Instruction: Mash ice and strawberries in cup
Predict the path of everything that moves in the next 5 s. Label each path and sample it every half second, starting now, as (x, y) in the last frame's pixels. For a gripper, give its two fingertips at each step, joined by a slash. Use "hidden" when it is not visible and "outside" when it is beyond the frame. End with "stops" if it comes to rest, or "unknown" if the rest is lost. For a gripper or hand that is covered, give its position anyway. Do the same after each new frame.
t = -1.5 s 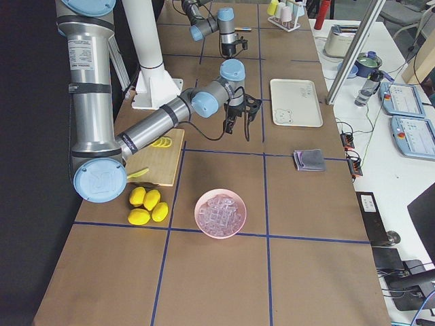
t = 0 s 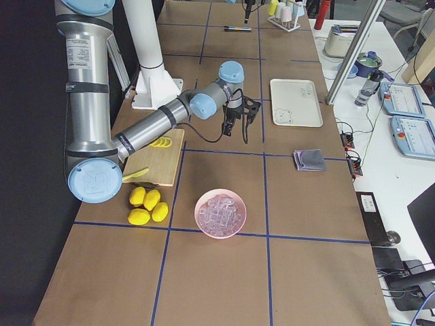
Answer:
metal muddler with black tip: (238, 29) (238, 29) (238, 29) (238, 29) (238, 29) (238, 29) (239, 29) (242, 29) (243, 44) (243, 58) (241, 61)
robot's left gripper: (246, 17)/(245, 22) (245, 18)/(244, 24) (244, 19)/(244, 24) (244, 22)/(244, 28) (243, 24)/(242, 29) (242, 25)/(242, 30) (243, 27)/(242, 30) (247, 30)/(247, 31) (252, 41)/(251, 42) (248, 61)/(246, 62) (246, 64)/(242, 65)

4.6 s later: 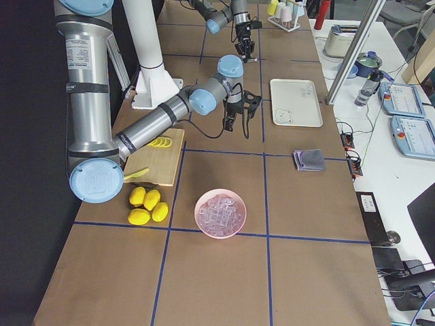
metal muddler with black tip: (243, 61) (240, 62) (237, 62) (237, 64) hidden hidden hidden (231, 62) (237, 52) (244, 42) (250, 31)
robot's left gripper: (249, 62)/(245, 63) (244, 65)/(240, 66) (242, 62)/(238, 63) (241, 64)/(237, 65) (238, 67)/(234, 69) (238, 71)/(234, 73) (237, 75)/(233, 76) (237, 67)/(232, 68) (243, 55)/(239, 57) (250, 53)/(247, 56) (257, 33)/(254, 36)

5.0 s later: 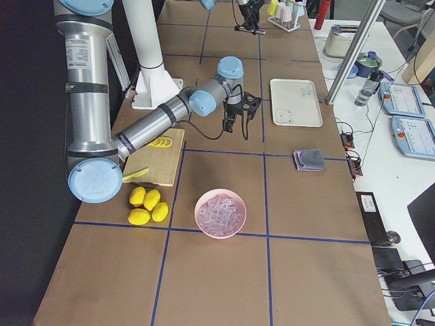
robot's left gripper: (257, 32)/(254, 35) (256, 22)/(255, 25) (252, 26)/(252, 28) (252, 29)/(252, 31) (251, 27)/(251, 29) (250, 27)/(250, 29) (250, 25)/(250, 30) (254, 16)/(254, 23) (256, 4)/(255, 10) outside/(254, 3) outside
robot's right gripper: (239, 115)/(230, 131) (239, 115)/(230, 131) (239, 115)/(230, 131) (239, 115)/(230, 131) (239, 116)/(230, 132) (239, 116)/(230, 132) (239, 116)/(231, 131) (240, 119)/(231, 135) (242, 143)/(236, 162) (235, 183)/(233, 206) (228, 195)/(228, 219)

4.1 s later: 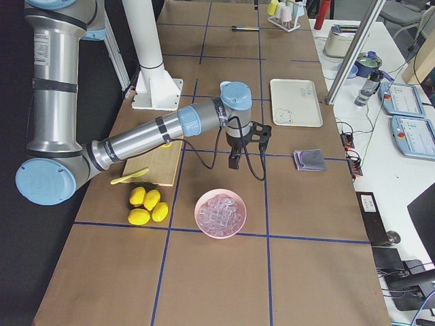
robot's left gripper: (256, 3)/(255, 9) outside/(254, 3) outside outside outside stops
robot's right gripper: (242, 147)/(236, 166) (234, 186)/(232, 210) (228, 196)/(228, 219) (228, 194)/(227, 218) (228, 195)/(226, 219) (226, 198)/(224, 222) (226, 205)/(225, 229) stops

